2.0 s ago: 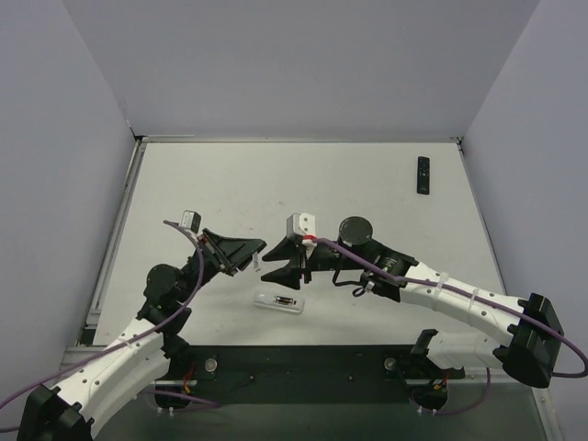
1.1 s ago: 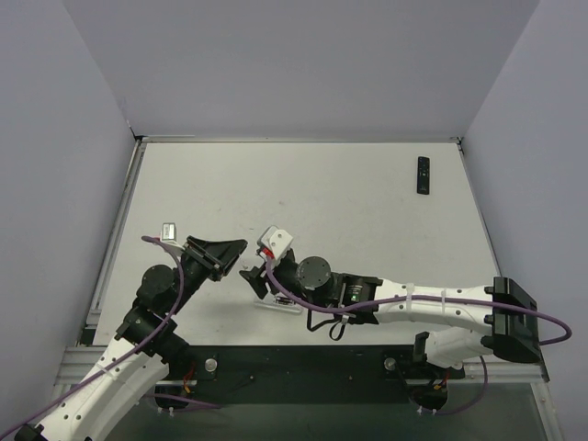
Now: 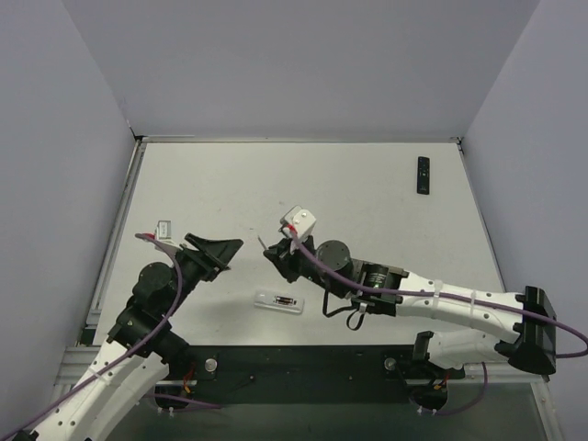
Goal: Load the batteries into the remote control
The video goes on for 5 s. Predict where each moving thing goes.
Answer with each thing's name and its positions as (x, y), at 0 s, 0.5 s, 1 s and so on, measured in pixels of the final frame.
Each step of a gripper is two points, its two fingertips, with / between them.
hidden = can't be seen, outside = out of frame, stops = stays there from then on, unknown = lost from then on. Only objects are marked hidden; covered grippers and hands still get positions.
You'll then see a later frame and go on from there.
white battery cover: (264, 245) (291, 273) (293, 286) (289, 286) (286, 286) (284, 286) (283, 286) (287, 290) (289, 293) stops
robot's left gripper: (233, 249)/(240, 240) (230, 266)/(249, 262) (251, 274)/(266, 284) (273, 273)/(280, 301) (283, 273)/(286, 299) (283, 272)/(286, 292) (285, 278)/(286, 290) (286, 284)/(287, 296) stops
robot's right gripper: (265, 252)/(266, 251) (302, 276)/(303, 276) (296, 289)/(296, 289) (292, 288)/(292, 288) (291, 288)/(291, 288) (289, 286)/(289, 286) (289, 285)/(289, 285) (302, 292)/(307, 275) (301, 305)/(301, 284) (291, 302)/(291, 287) (290, 298)/(290, 292)

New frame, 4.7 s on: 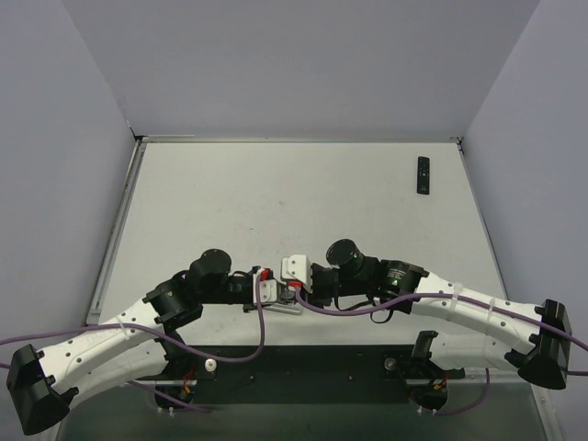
robot's left gripper: (286, 288)/(287, 299) (283, 277)/(286, 303) (252, 267)/(274, 279) (233, 281)/(252, 281) (238, 288)/(255, 288) (240, 294)/(257, 294) (242, 293)/(259, 294) (245, 294)/(261, 294) (248, 295)/(264, 294) stops
robot's right gripper: (290, 299)/(290, 292) (293, 298)/(293, 292) (299, 305)/(300, 300) (290, 307)/(291, 302) (286, 305)/(287, 300) (285, 304)/(286, 299) (286, 303)/(287, 299) (285, 304)/(286, 299) (285, 302)/(286, 298) (285, 305)/(287, 301) (284, 300)/(286, 295)

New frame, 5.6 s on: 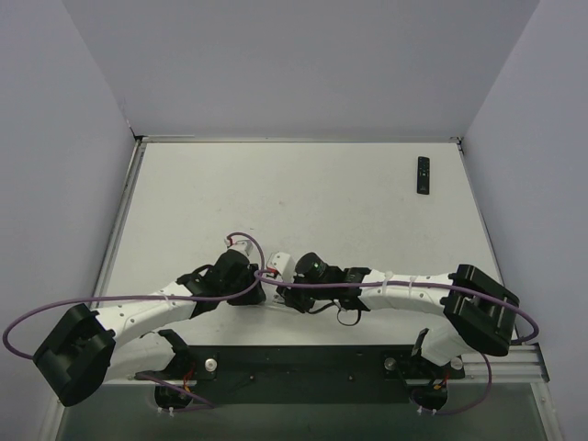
white remote control: (278, 301) (278, 301) (278, 301) (278, 301) (278, 301) (278, 301) (278, 301) (278, 301) (277, 301) (277, 301) (308, 283)
robot's left gripper: (251, 297)/(266, 296) (251, 297)/(266, 296) (251, 297)/(266, 296) (251, 296)/(265, 296) (251, 296)/(265, 296) (251, 296)/(265, 295) (251, 296)/(265, 296) (251, 296)/(265, 296) (222, 263)/(245, 259) (157, 251)/(185, 246) (145, 257)/(173, 249)
robot's right gripper: (286, 303)/(287, 299) (284, 304)/(285, 300) (284, 304)/(286, 299) (286, 306)/(288, 302) (284, 309)/(288, 299) (283, 303)/(290, 290) (289, 300)/(294, 293) (287, 301)/(291, 295) (279, 305)/(290, 282) (274, 314)/(283, 293) (280, 304)/(287, 293)

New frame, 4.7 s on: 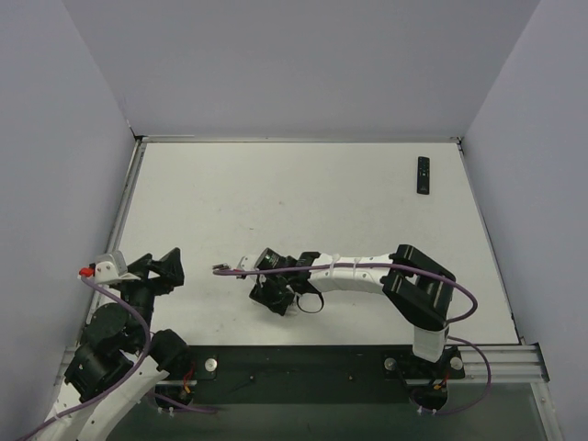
white remote control: (277, 300) (337, 268) (386, 255) (403, 260) (403, 259) (403, 259) (403, 259) (403, 259) (403, 259) hidden hidden
white battery cover: hidden (363, 260) (387, 260) (403, 266) (403, 265) (403, 265) (403, 265) (403, 265) (403, 265) hidden hidden
black remote control: (424, 175) (424, 175) (424, 175) (424, 175) (424, 175) (424, 175) (424, 175) (423, 175) (412, 177) (356, 198) (298, 222)
robot's left gripper: (148, 256)/(176, 249) (142, 258)/(170, 249) (136, 261)/(164, 250) (136, 262)/(164, 251) (135, 262)/(163, 251) (134, 262)/(162, 251) (134, 262)/(163, 251) (134, 261)/(163, 251) (138, 260)/(167, 250) (200, 252)/(224, 250) (248, 247)/(265, 247)
robot's right gripper: (274, 310)/(279, 297) (316, 283)/(326, 274) (387, 250)/(400, 251) (395, 259)/(408, 263) (394, 235)/(424, 245) (395, 183)/(423, 194) (414, 174)/(436, 183) (411, 185)/(428, 190) (406, 189)/(414, 191) (341, 208)/(348, 210) (294, 250)/(298, 249)

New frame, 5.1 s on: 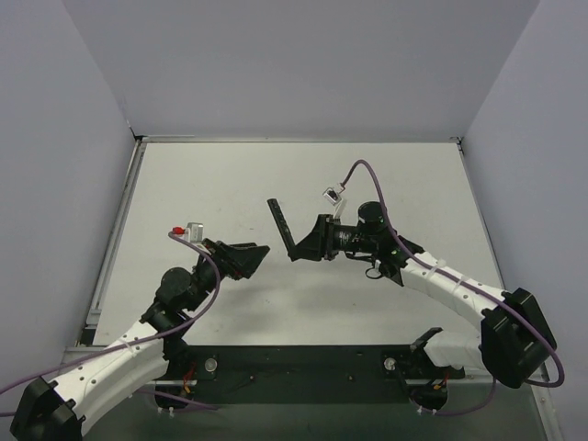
black remote control: (282, 228) (272, 245) (267, 251) (262, 248) (258, 246) (260, 245) (259, 243) (252, 247) (249, 247) (246, 250) (244, 253)
robot's left gripper: (254, 244)/(268, 246) (265, 236)/(271, 244) (267, 233)/(266, 240) (257, 234)/(259, 234) (253, 240)/(260, 234) (250, 239)/(262, 233) (253, 231)/(261, 234) (256, 228)/(256, 237) (250, 230)/(251, 231) (245, 240)/(247, 239) (244, 242)/(247, 241)
robot's right gripper: (290, 255)/(294, 253) (284, 272)/(286, 269) (281, 278)/(281, 275) (278, 281)/(283, 271) (264, 280)/(280, 262) (270, 268)/(272, 267) (271, 270)/(272, 269) (266, 273)/(267, 272) (265, 279)/(272, 268) (250, 272)/(268, 250) (247, 271)/(261, 253)

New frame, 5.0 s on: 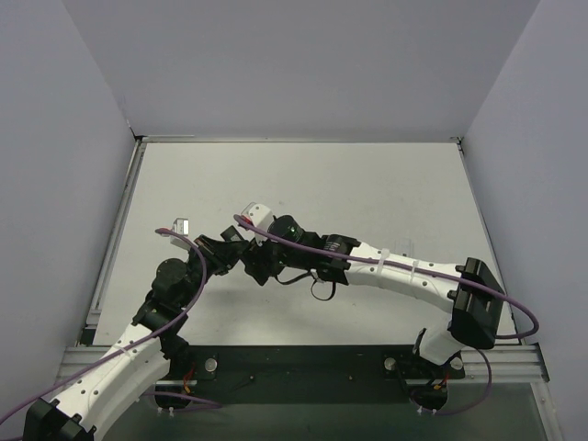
black remote control: (244, 254) (244, 254) (244, 257) (242, 257) (232, 251) (222, 249) (213, 256) (200, 261) (189, 266) (179, 271) (178, 272)
black battery cover: hidden hidden hidden (254, 271) (295, 272) (341, 269) (363, 264) (363, 264) hidden hidden hidden
robot's left gripper: (244, 242)/(247, 241) (242, 243)/(245, 241) (243, 245)/(246, 244) (241, 247)/(244, 245) (219, 231)/(221, 229) (217, 234)/(220, 233) (214, 247)/(218, 247) (195, 249)/(200, 249) (178, 257)/(183, 256) (175, 260)/(180, 259) (175, 261)/(180, 260)
robot's right gripper: (247, 271)/(261, 253) (249, 271)/(255, 263) (251, 275)/(257, 267) (252, 276)/(257, 268) (286, 299)/(291, 291) (339, 260)/(347, 257) (350, 259)/(373, 256) (277, 264)/(290, 247) (238, 277)/(244, 263) (228, 275)/(232, 263) (226, 271)/(227, 268)

